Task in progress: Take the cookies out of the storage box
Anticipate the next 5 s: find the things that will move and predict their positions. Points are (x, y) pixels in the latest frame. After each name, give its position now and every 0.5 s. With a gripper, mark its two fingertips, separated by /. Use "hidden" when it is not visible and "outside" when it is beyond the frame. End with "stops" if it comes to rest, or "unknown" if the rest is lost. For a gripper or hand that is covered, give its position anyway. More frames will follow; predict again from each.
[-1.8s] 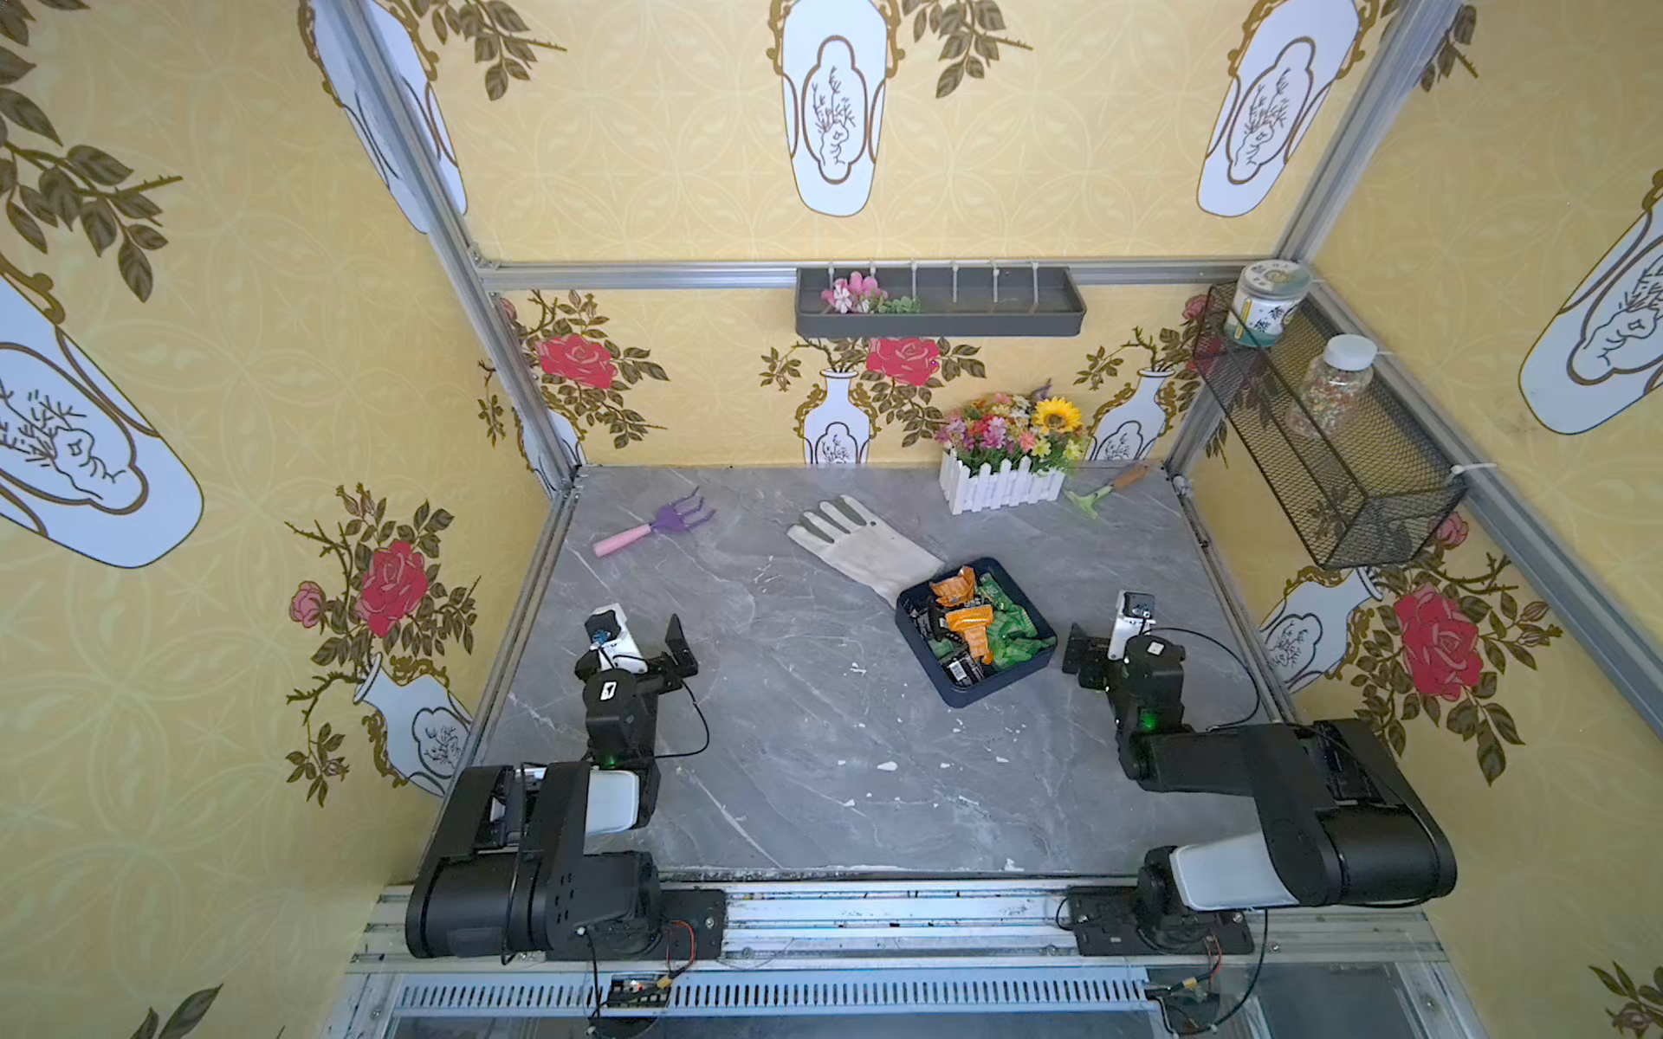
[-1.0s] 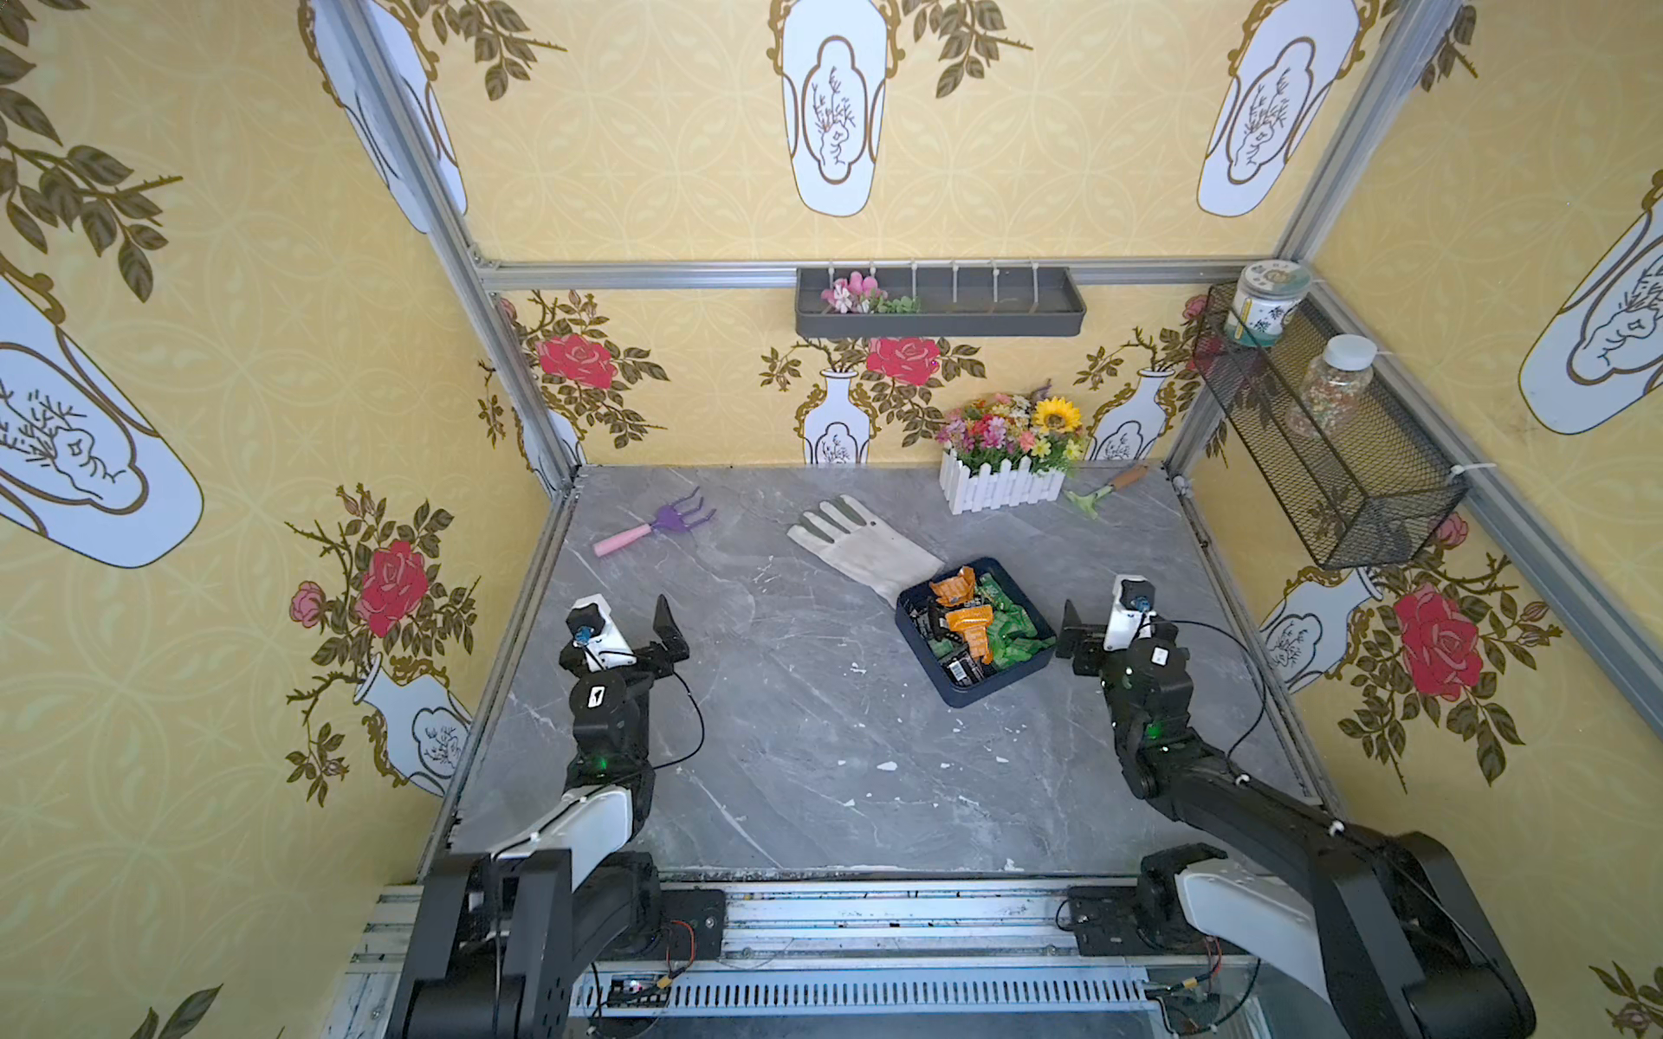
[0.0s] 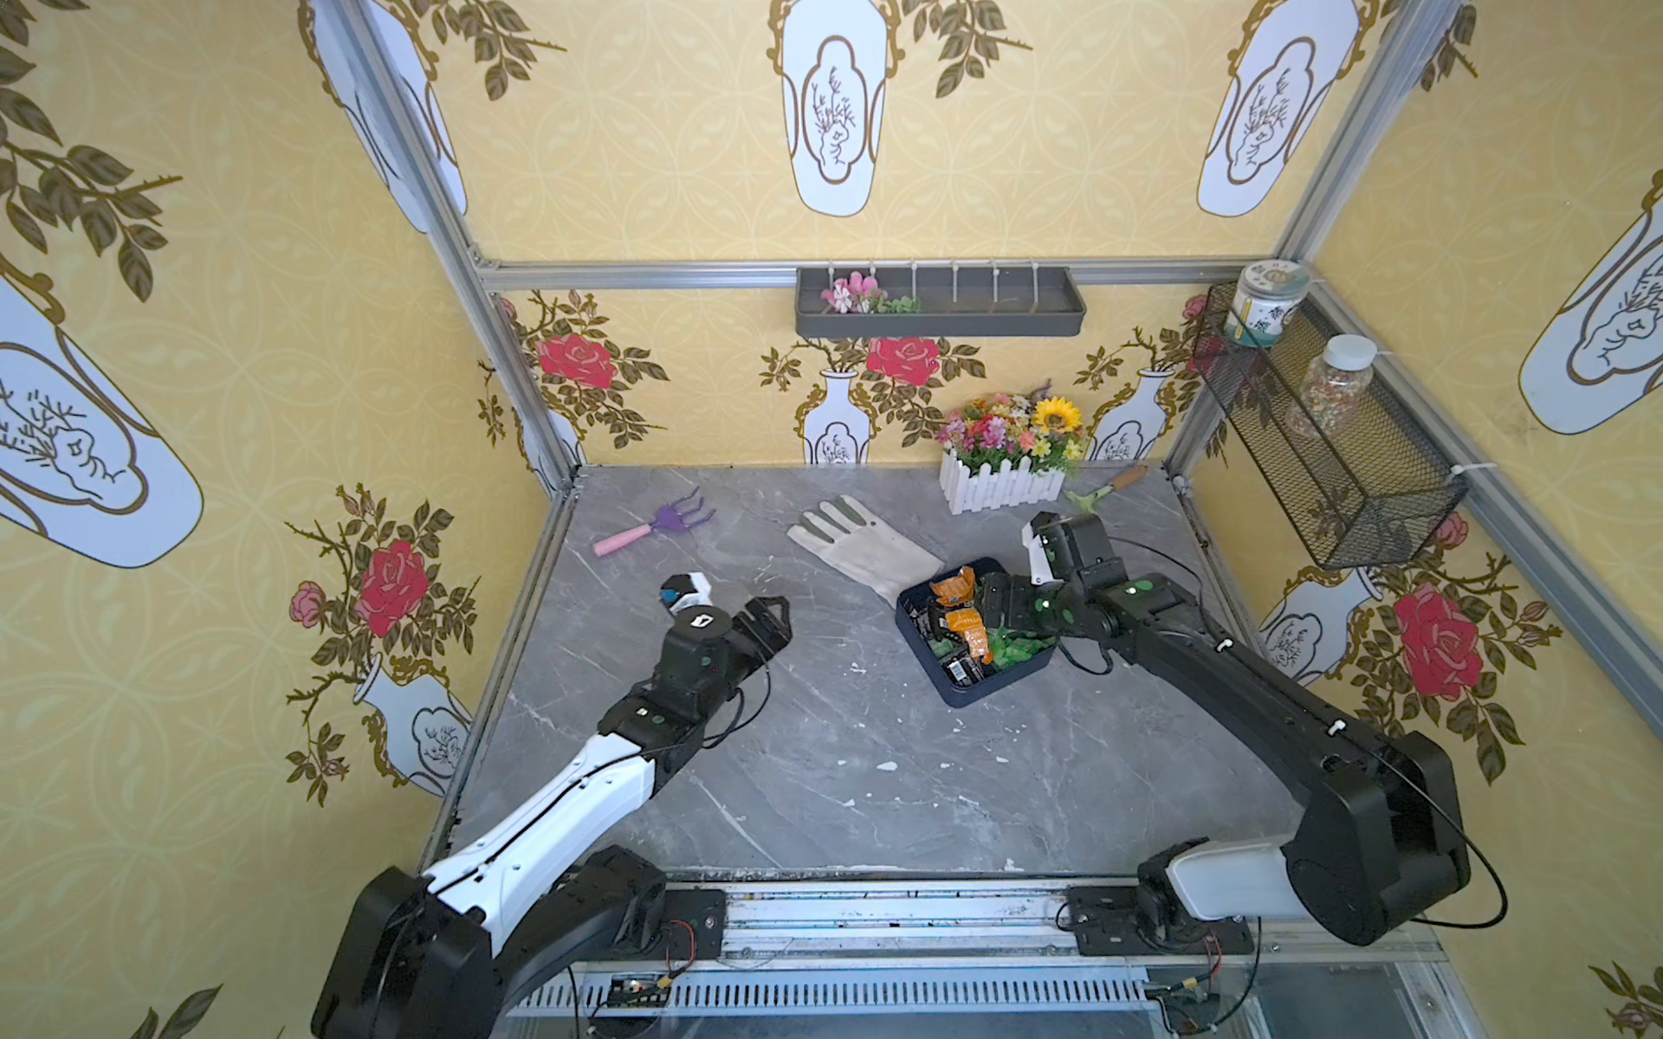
black cookie packet: (933, 623) (933, 623) (933, 623) (933, 623) (937, 620) (929, 614) (899, 611) (870, 607) (852, 605) (852, 605) (902, 593)
left gripper: (759, 600)/(787, 605) (881, 596)/(897, 616) (933, 603)/(941, 625) (935, 612)/(941, 625) (934, 612)/(939, 620) (918, 607)/(924, 615) (881, 604)/(887, 613) (844, 602)/(851, 611) (821, 600)/(829, 610) (821, 600)/(829, 610) (871, 588)/(879, 598)
right gripper: (980, 597)/(993, 574) (1015, 605)/(1032, 578) (1031, 608)/(1049, 579) (1030, 608)/(1050, 579) (1029, 605)/(1050, 577) (1013, 598)/(1034, 577) (974, 586)/(996, 584) (935, 574)/(958, 591) (898, 568)/(921, 597) (862, 571)/(885, 602) (917, 559)/(938, 592)

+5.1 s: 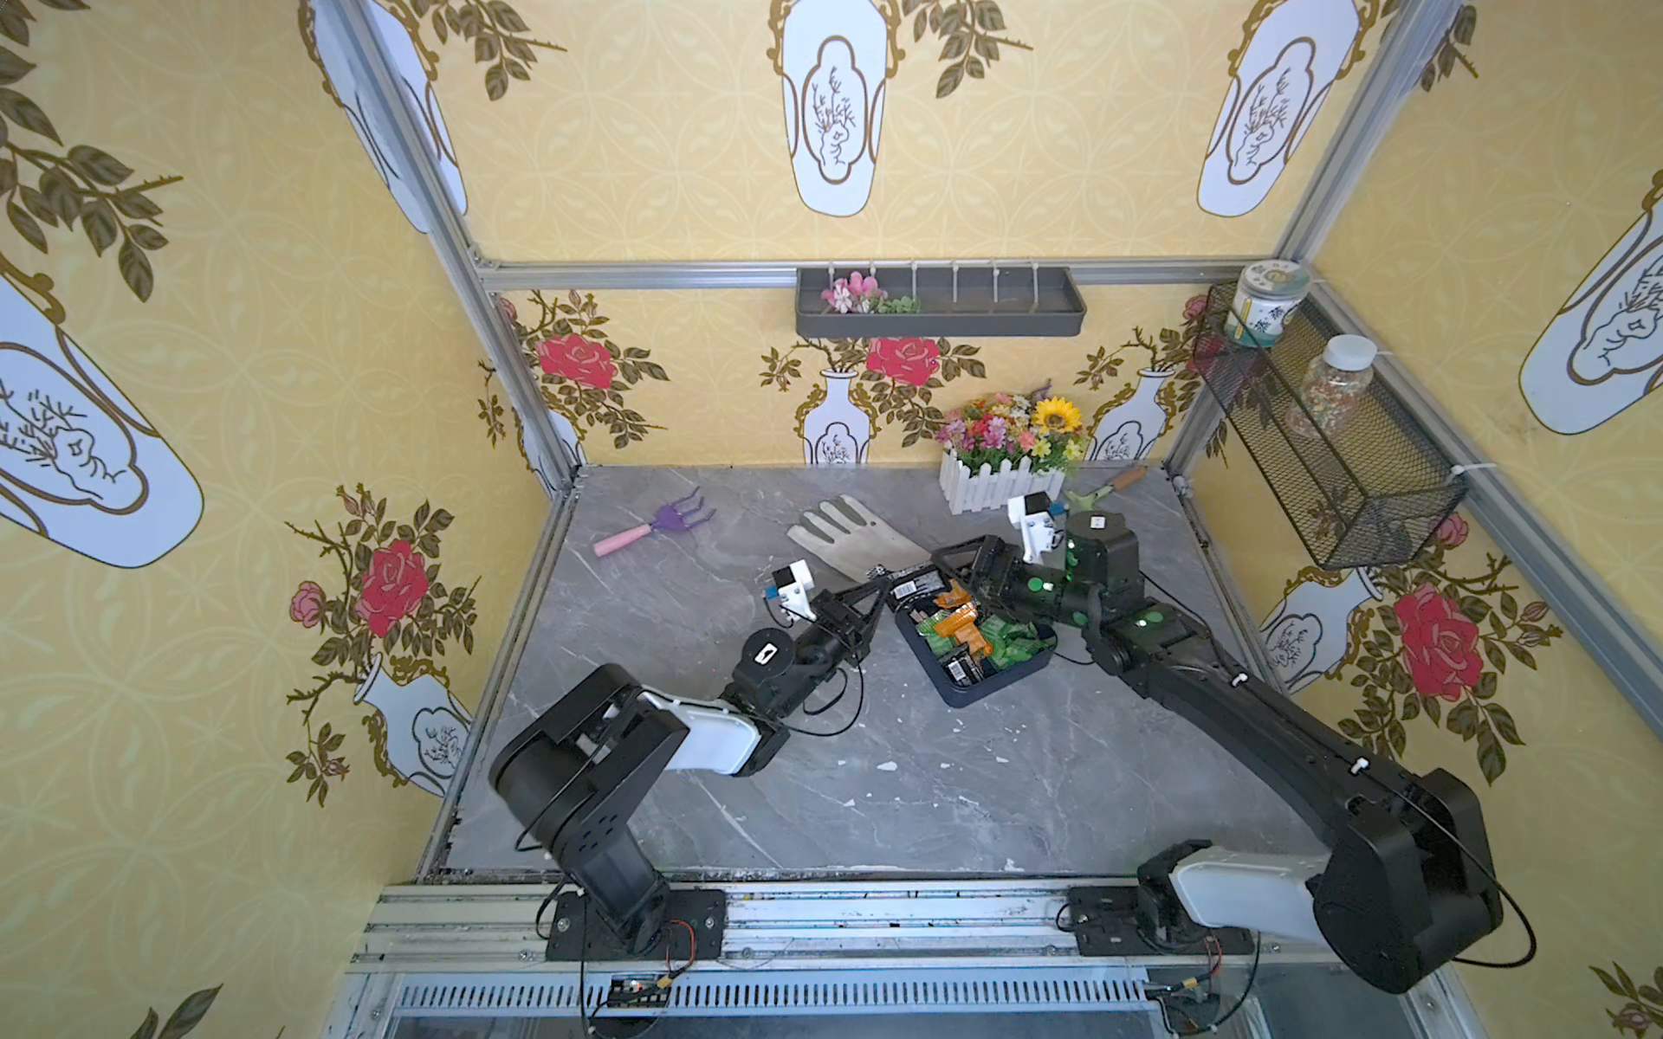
black cookie packet: (915, 590) (959, 600) (959, 603) (967, 600) (926, 617) (869, 669) (800, 745) stops
left gripper: (883, 584)/(891, 595) (930, 600)/(935, 610) (930, 605)/(938, 616) (920, 595)/(946, 626) (840, 578)/(872, 585) (768, 602)/(800, 601) (702, 652)/(730, 655) (716, 641)/(745, 645) (776, 627)/(804, 636) (848, 618)/(877, 631) (852, 620)/(882, 632)
right gripper: (933, 556)/(954, 590) (977, 579)/(987, 610) (977, 590)/(987, 608) (980, 595)/(985, 605) (931, 600)/(940, 613) (869, 646)/(880, 657) (798, 720)/(808, 727) (809, 698)/(831, 713) (878, 652)/(900, 673) (941, 615)/(956, 637) (937, 613)/(952, 631)

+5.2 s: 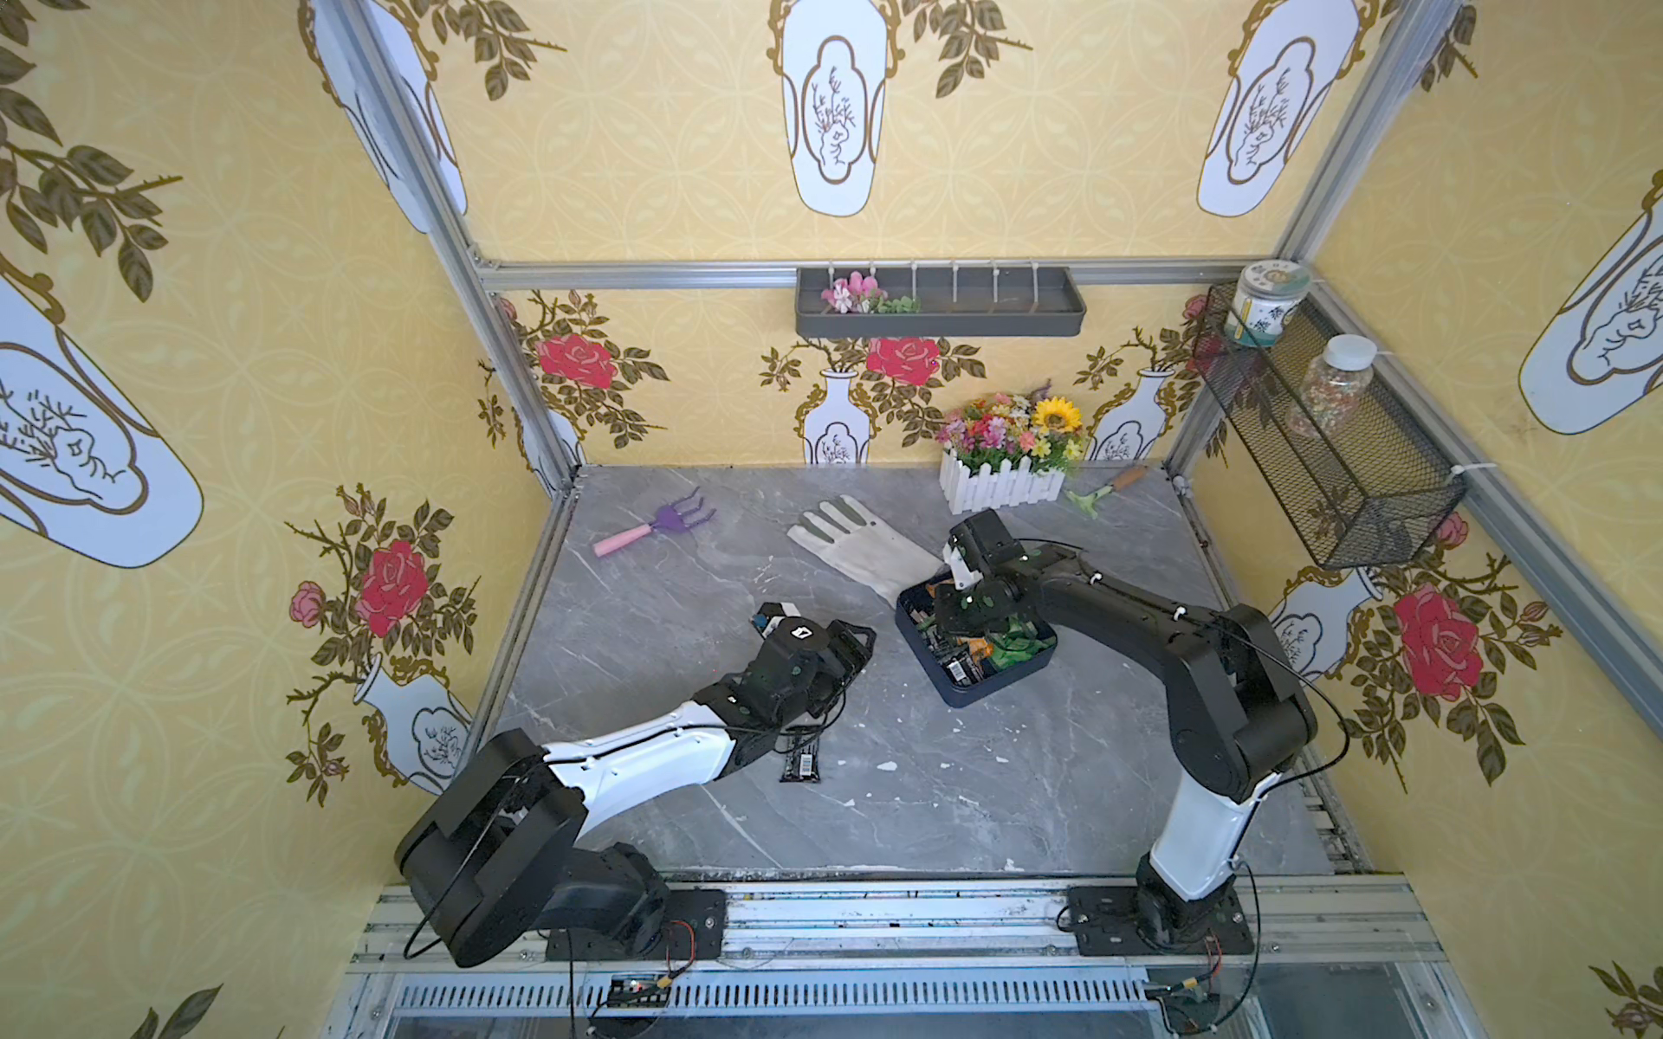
black cookie packet: (933, 618) (937, 612) (910, 658) (860, 743) stops
black cookie packet: (961, 668) (961, 668) (961, 668) (961, 668) (961, 668) (961, 668) (961, 668) (957, 668) (941, 670) (928, 675) (928, 675)
left gripper: (844, 623)/(876, 634) (822, 616)/(854, 623) (793, 624)/(827, 629) (769, 642)/(803, 647) (788, 637)/(820, 642) (824, 623)/(852, 634) (920, 595)/(935, 618) (923, 613)/(931, 629) (910, 623)/(918, 630) (900, 623)/(911, 629) (865, 623)/(883, 629)
right gripper: (935, 613)/(948, 629) (946, 606)/(954, 617) (921, 651)/(928, 661) (870, 735)/(876, 745) (895, 706)/(905, 725) (951, 636)/(969, 668) (1006, 610)/(1024, 590) (1013, 618)/(1027, 598) (1006, 618)/(1017, 607) (990, 618)/(1002, 601) (971, 608)/(982, 602)

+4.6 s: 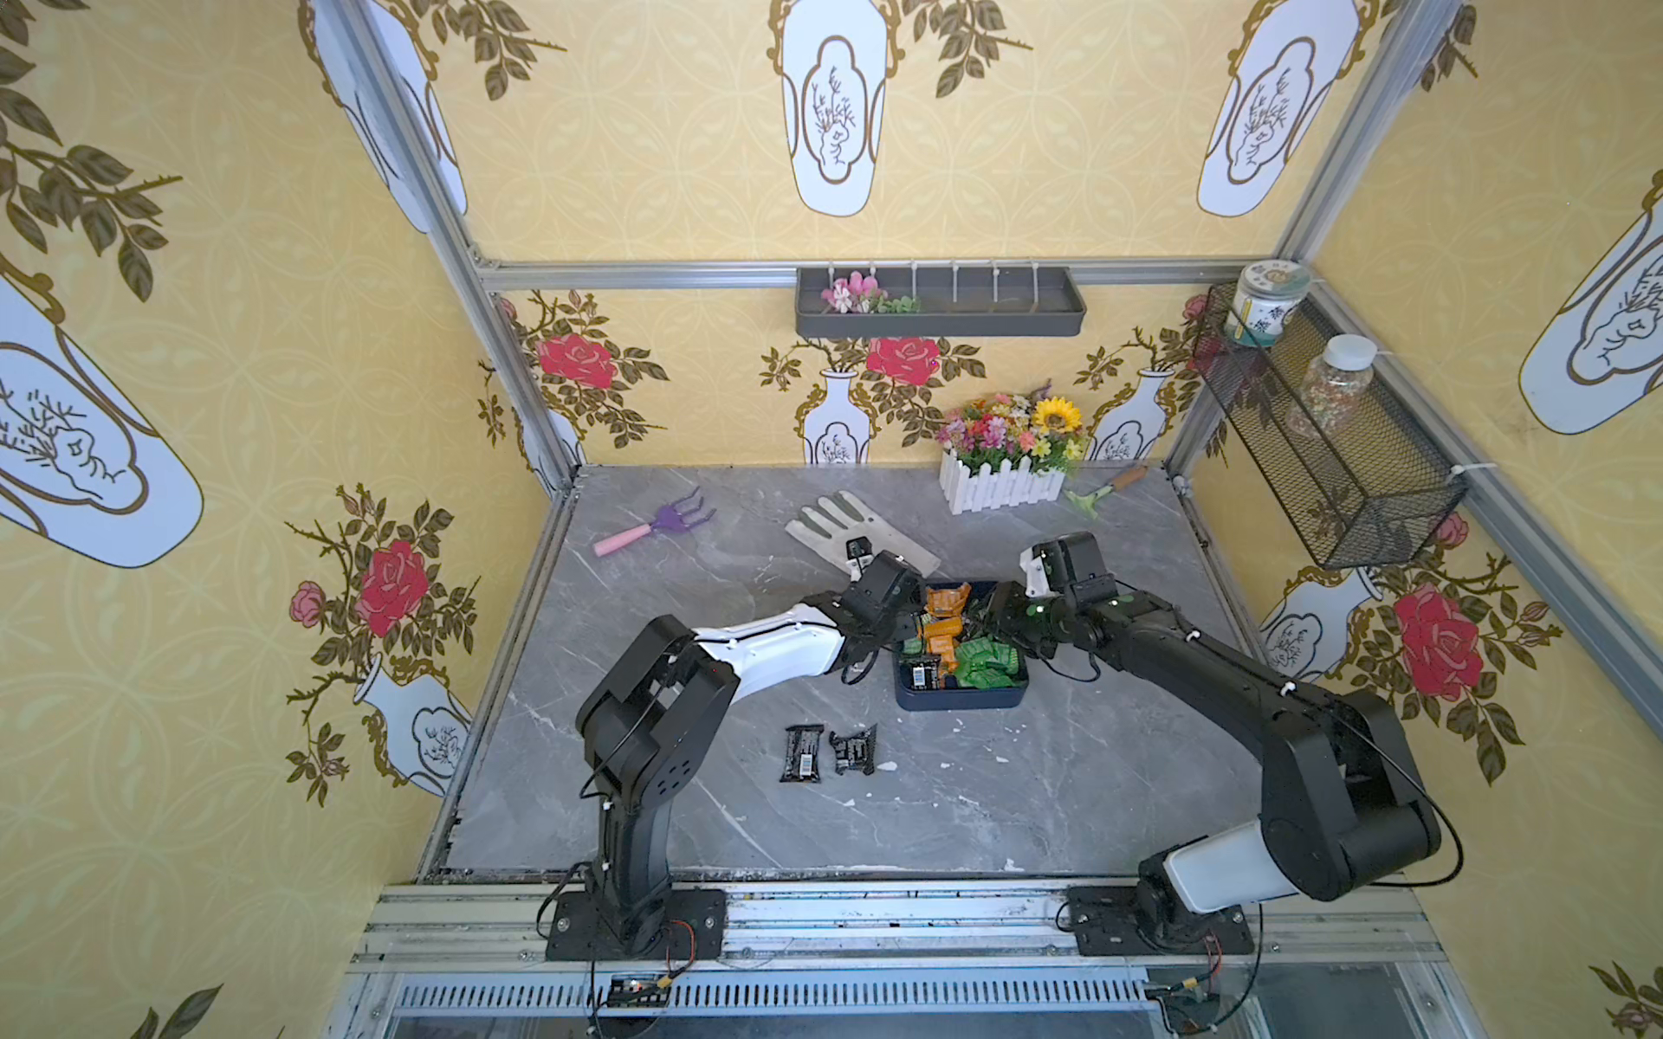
orange cookie packet: (946, 603) (944, 603) (944, 601) (948, 587) (912, 625) (866, 685) (848, 709) stops
left gripper: (899, 623)/(912, 629) (856, 623)/(876, 629) (816, 624)/(842, 629) (798, 626)/(826, 631) (773, 641)/(802, 646) (759, 653)/(790, 656) (769, 648)/(800, 651) (795, 632)/(826, 637) (837, 630)/(868, 641) (856, 634)/(888, 646) (853, 633)/(886, 644)
right gripper: (982, 618)/(995, 595) (968, 606)/(978, 603) (957, 594)/(965, 609) (967, 584)/(972, 595) (925, 620)/(932, 630) (871, 678)/(881, 686) (870, 681)/(885, 689) (903, 646)/(927, 656) (918, 655)/(942, 662) (917, 664)/(938, 669) (915, 665)/(931, 670)

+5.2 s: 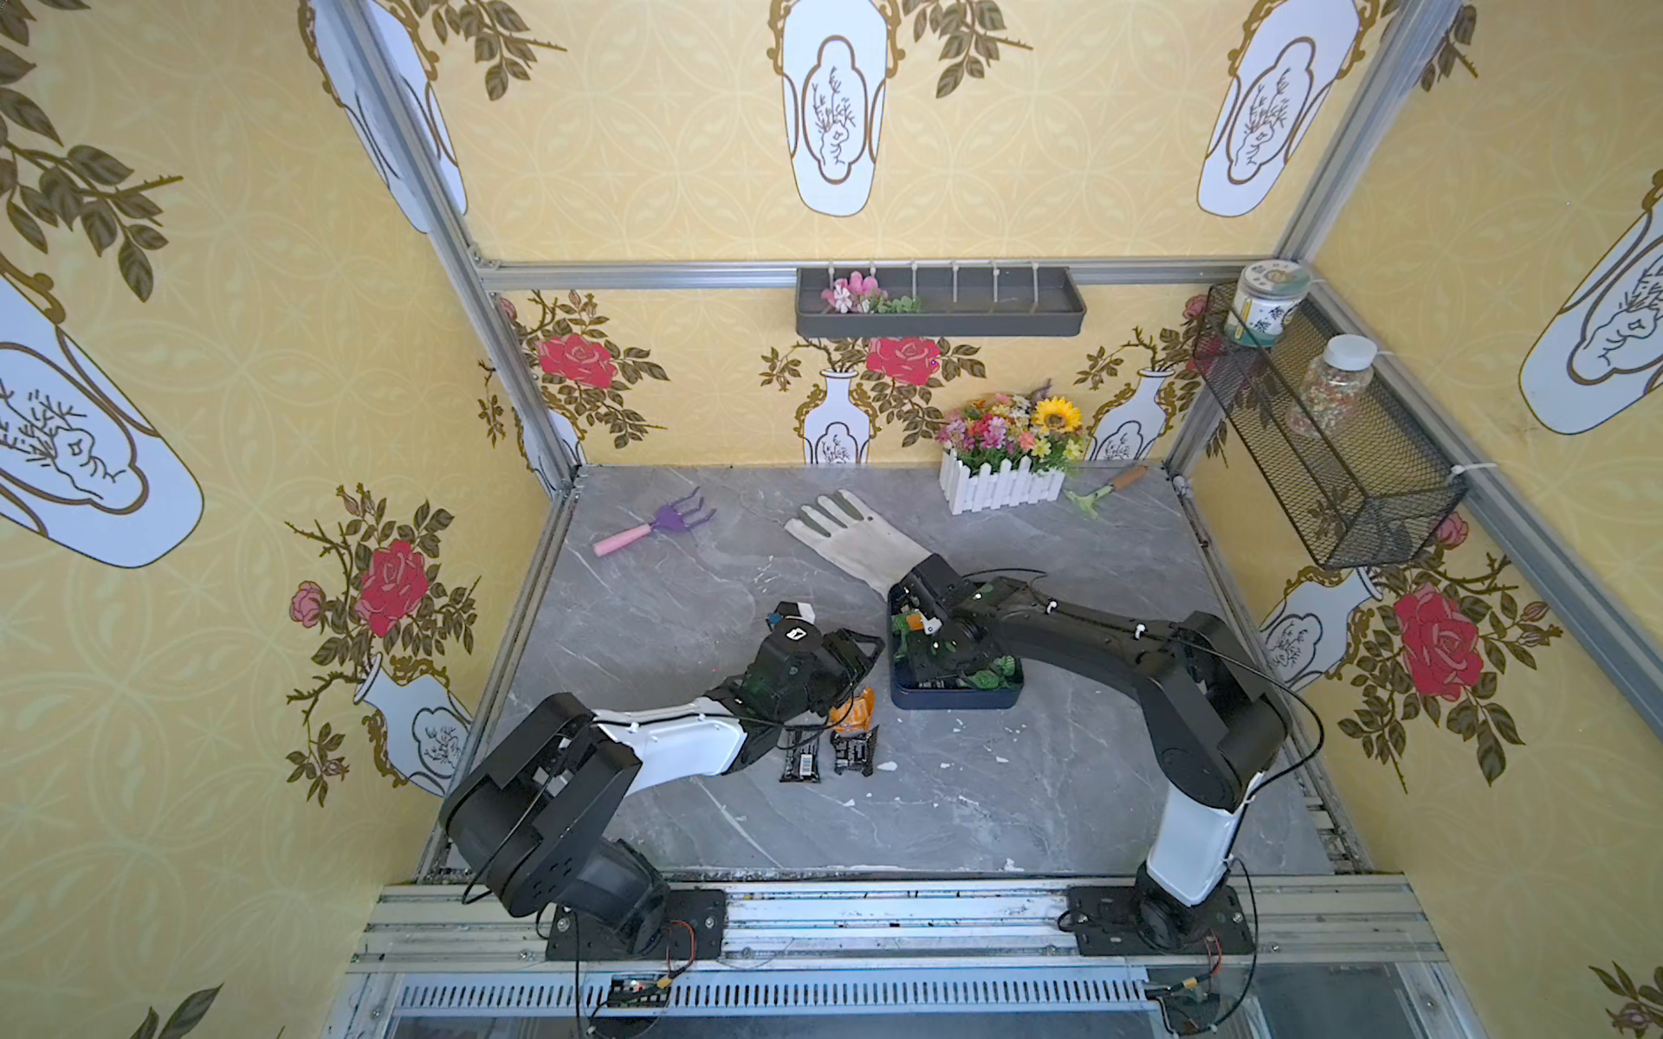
black cookie packet: (922, 673) (944, 651) (924, 615) (852, 657) (837, 657) stops
left gripper: (850, 631)/(883, 642) (835, 629)/(869, 637) (790, 633)/(824, 636) (739, 648)/(770, 646) (741, 660)/(772, 660) (783, 636)/(815, 640) (826, 612)/(857, 620) (912, 590)/(930, 616) (932, 604)/(945, 630) (945, 612)/(956, 633) (948, 616)/(957, 630)
right gripper: (917, 665)/(930, 670) (937, 643)/(947, 648) (919, 600)/(929, 603) (847, 639)/(857, 641) (829, 642)/(842, 644) (878, 618)/(892, 628) (927, 594)/(942, 611) (1019, 613)/(1034, 582) (1037, 626)/(1053, 593) stops

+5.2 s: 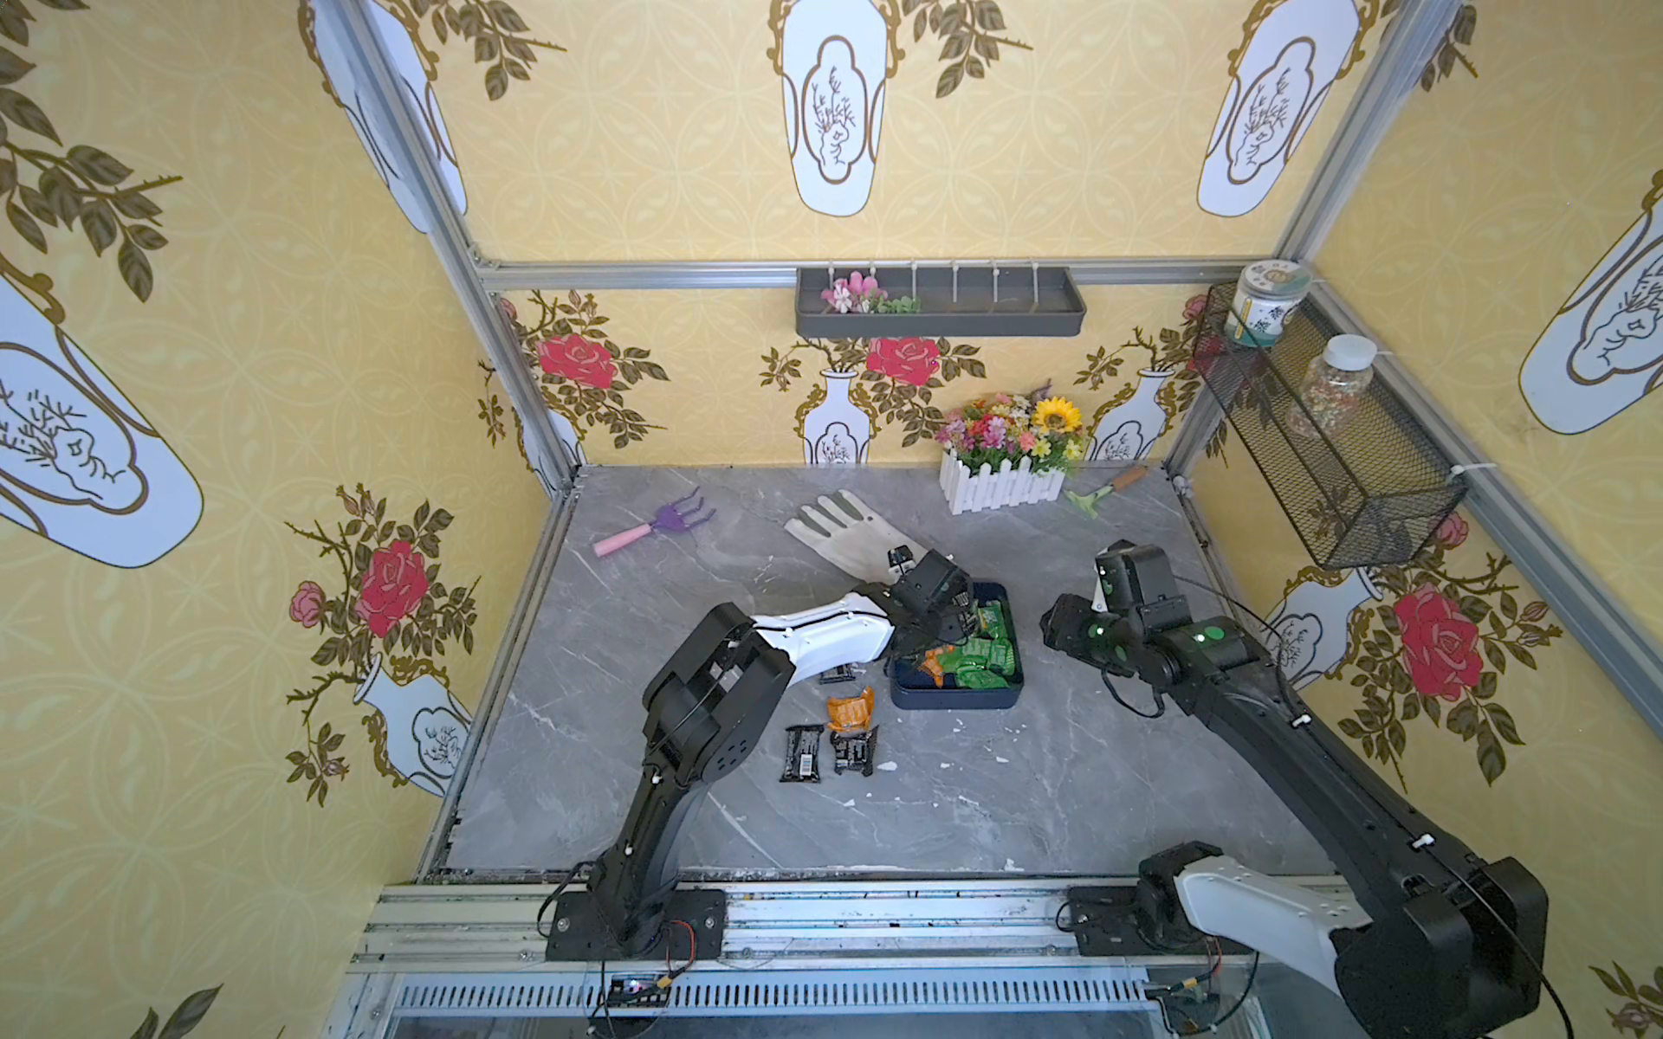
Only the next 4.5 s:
orange cookie packet: hidden (951, 582) (909, 582) hidden (800, 677) stops
left gripper: (948, 618)/(956, 629) (948, 584)/(956, 595) (907, 584)/(915, 595) (840, 629)/(849, 637) (803, 666)/(818, 671) (802, 652)/(829, 661) (816, 605)/(844, 626) stops
right gripper: (1042, 634)/(1060, 600) (1037, 626)/(1055, 592) (1021, 623)/(1039, 592) (1002, 627)/(1018, 596) (984, 627)/(999, 596) (973, 622)/(988, 592) (946, 618)/(967, 592) (941, 600)/(962, 607) (940, 619)/(963, 619) (938, 626)/(960, 626)

